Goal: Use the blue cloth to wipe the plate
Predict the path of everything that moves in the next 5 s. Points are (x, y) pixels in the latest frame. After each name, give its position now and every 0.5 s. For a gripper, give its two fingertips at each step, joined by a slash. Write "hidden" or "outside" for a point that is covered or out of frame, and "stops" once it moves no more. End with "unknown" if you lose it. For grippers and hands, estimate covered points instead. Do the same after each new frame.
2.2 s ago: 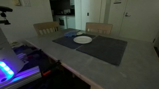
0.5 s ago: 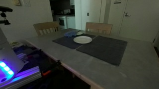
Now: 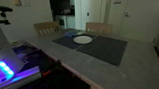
gripper: outside (74, 3)/(66, 2) (72, 9)/(66, 9) (71, 16)/(65, 15) (73, 20)/(66, 19) (72, 21)/(66, 20) (72, 24)/(67, 22) (72, 30)/(68, 28) (71, 33)/(67, 32) (71, 36)/(67, 34) (73, 34)/(69, 32)

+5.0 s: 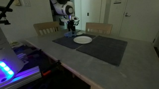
blue cloth: (70, 34) (70, 34) (70, 34) (70, 34) (70, 34) (69, 34) (71, 29) (74, 26) (79, 24) (81, 26) (81, 28)
gripper: (73, 34)/(69, 32) (74, 32)/(70, 30) (72, 35)/(69, 33) (72, 35)/(69, 33) (72, 34)/(70, 33) (71, 33)/(70, 33) (71, 30)/(71, 30) (75, 25)/(75, 25) (80, 24)/(80, 24) (82, 26)/(82, 26) (82, 27)/(82, 27)

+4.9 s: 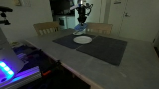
blue cloth: (81, 27) (81, 31) (84, 35) (86, 39) (82, 39) (80, 37) (81, 38) (84, 38) (84, 39) (81, 38) (84, 38)
gripper: (82, 27)/(82, 27) (83, 30)/(82, 30) (86, 35)/(85, 35) (87, 39)/(86, 39) (83, 40)/(83, 40) (80, 38)/(80, 37) (83, 37)/(83, 37) (86, 38)/(86, 38) (84, 39)/(84, 39) (80, 38)/(80, 38) (85, 38)/(85, 38)

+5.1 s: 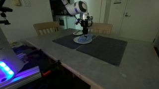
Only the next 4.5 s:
blue cloth: (85, 38) (81, 38) (78, 38) (79, 39) (80, 39) (78, 37) (75, 33) (72, 29) (69, 31) (68, 34)
gripper: (86, 38)/(86, 38) (81, 40)/(81, 41) (78, 39)/(78, 39) (85, 38)/(85, 38) (83, 40)/(83, 40) (78, 39)/(78, 39) (78, 35)/(77, 34) (74, 30)/(73, 29) (70, 31)/(70, 31) (69, 34)/(69, 34)

